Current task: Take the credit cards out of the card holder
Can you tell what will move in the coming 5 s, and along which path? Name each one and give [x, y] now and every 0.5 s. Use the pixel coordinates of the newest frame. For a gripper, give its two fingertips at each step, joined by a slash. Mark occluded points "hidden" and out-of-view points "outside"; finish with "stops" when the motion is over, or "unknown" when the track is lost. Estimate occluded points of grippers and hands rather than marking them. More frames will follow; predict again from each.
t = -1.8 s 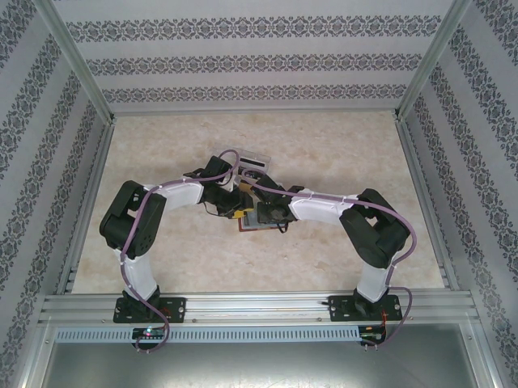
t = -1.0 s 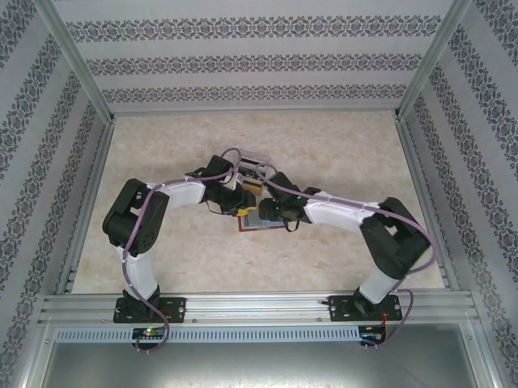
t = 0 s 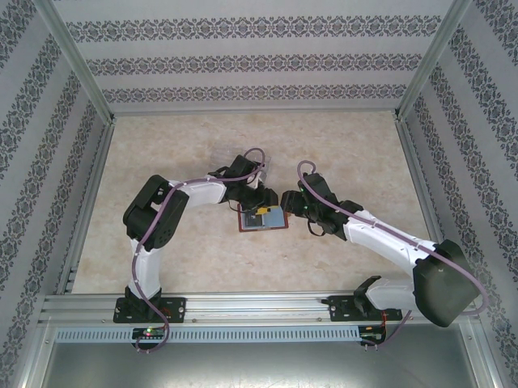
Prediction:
robot's left gripper: [270, 210]/[278, 206] [253, 193]/[260, 190] [241, 207]/[247, 204] [245, 211]/[249, 209] stops
robot's right gripper: [286, 199]/[300, 203] [273, 202]/[282, 204] [260, 207]/[265, 209] [259, 209]/[262, 210] [259, 208]/[262, 210] [261, 209]/[264, 210] [260, 207]/[262, 208] [259, 208]/[262, 209] [265, 208]/[266, 209] stops

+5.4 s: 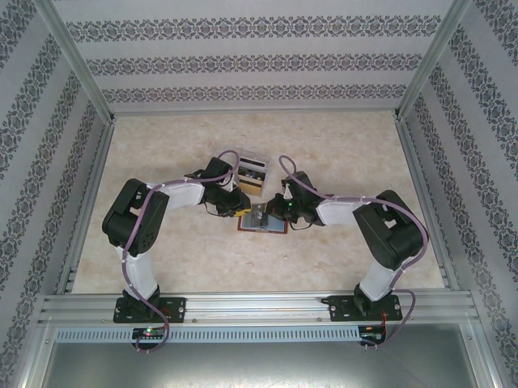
black VIP card: [260, 215] [281, 209] [272, 191] [262, 172] [259, 168] [257, 167] [248, 168] [247, 170] [250, 171] stops
robot's left gripper: [246, 212]/[250, 210] [245, 208]/[251, 204] [247, 179]/[255, 169] [255, 167]/[257, 162] [256, 162]/[256, 162] [251, 166]/[252, 162] [207, 183]/[217, 166] [181, 188]/[199, 172] stops
robot's right gripper: [267, 211]/[267, 211] [286, 205]/[286, 205] [277, 180]/[278, 180] [269, 166]/[269, 166] [266, 162]/[268, 166] [263, 168]/[263, 168] [254, 169]/[255, 169] [247, 167]/[247, 167] [250, 169]/[250, 169] [252, 170]/[252, 170] [252, 172]/[256, 164]

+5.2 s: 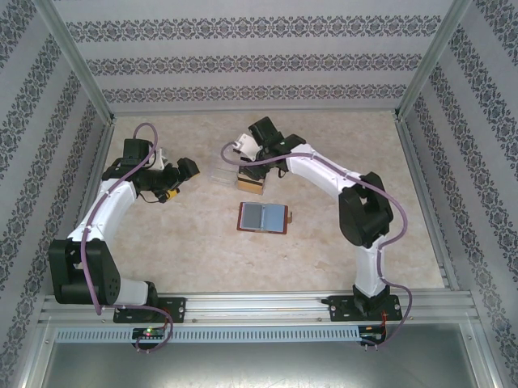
robot's left gripper: [180, 190]/[198, 174] [184, 192]/[202, 176] [199, 196]/[217, 180] [212, 201]/[229, 188] [223, 206]/[236, 197] [235, 209]/[242, 205] [244, 207]/[251, 204] [247, 207]/[254, 204] [251, 207]/[255, 205] [253, 207]/[257, 205] [264, 213]/[272, 209]
robot's right gripper: [250, 170]/[259, 158] [262, 178]/[283, 175] [257, 209]/[275, 210] [261, 215]/[277, 215] [260, 215]/[277, 216] [262, 215]/[276, 215] [263, 215]/[276, 215] [263, 214]/[276, 215] [263, 214]/[276, 214] [265, 211]/[281, 212] [286, 203]/[304, 208]

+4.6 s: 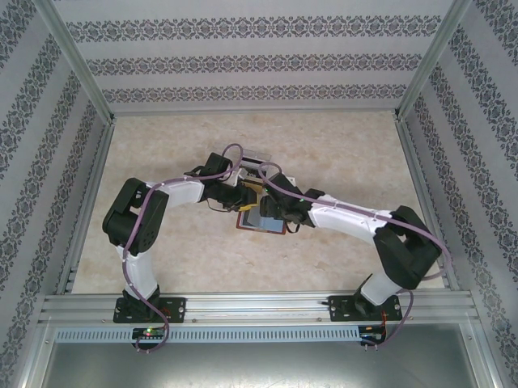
robot's left gripper: [255, 206]/[259, 204] [265, 212]/[273, 208] [267, 209]/[276, 204] [269, 217]/[279, 214] [251, 195]/[260, 191] [241, 204]/[247, 201] [243, 209]/[247, 207] [241, 210]/[244, 208] [243, 211]/[246, 210] stops
robot's right gripper: [267, 207]/[283, 209] [289, 203]/[307, 208] [290, 201]/[308, 207] [289, 199]/[307, 206] [278, 200]/[291, 204] [264, 209]/[270, 211] [262, 210]/[265, 212] [259, 212]/[263, 214] stops

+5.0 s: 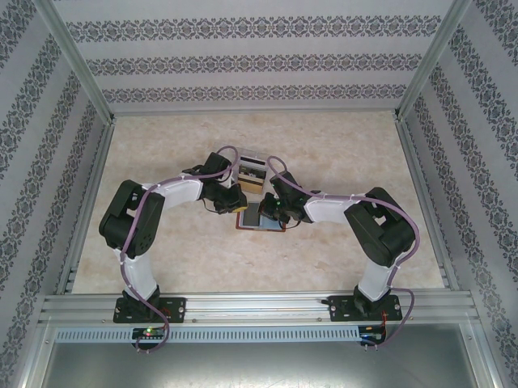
plain black card: [252, 214] [253, 214] [254, 214] [258, 214] [262, 213] [261, 203] [257, 186] [253, 169] [251, 165] stops
robot's left gripper: [245, 208]/[247, 207] [244, 210]/[245, 210] [244, 210]/[245, 210] [244, 210]/[245, 210] [244, 211]/[245, 210] [247, 209]/[252, 206] [241, 186]/[250, 178] [249, 173]/[253, 169] [250, 167]/[250, 166] [227, 173]/[235, 164] [187, 171]/[206, 158]
robot's right gripper: [261, 211]/[261, 211] [262, 211]/[262, 211] [259, 208]/[265, 211] [258, 210]/[263, 213] [264, 210]/[264, 210] [273, 202]/[274, 202] [265, 184]/[266, 184] [260, 166]/[260, 167] [255, 163]/[256, 166] [254, 163]/[254, 163] [250, 159]/[251, 159]

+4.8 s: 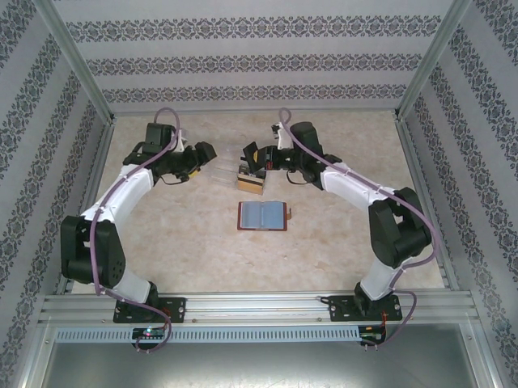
plain black card: [252, 157] [245, 168] [249, 170] stops
robot's left gripper: [200, 168]/[216, 157] [183, 176]/[205, 163] [180, 177]/[202, 164] [181, 180]/[202, 166] [182, 181]/[203, 167] [183, 181]/[204, 167] [184, 181]/[204, 167] [189, 195]/[209, 180] [196, 196]/[215, 182] [211, 202]/[228, 190] [236, 213]/[244, 207]
robot's right gripper: [255, 157]/[255, 157] [245, 168]/[246, 168] [246, 168]/[246, 168] [252, 167]/[252, 167] [253, 171]/[253, 170] [251, 171]/[252, 167] [252, 168]/[261, 156] [253, 192]/[274, 184] [250, 208]/[271, 207] [256, 217]/[273, 217] [261, 216]/[273, 216]

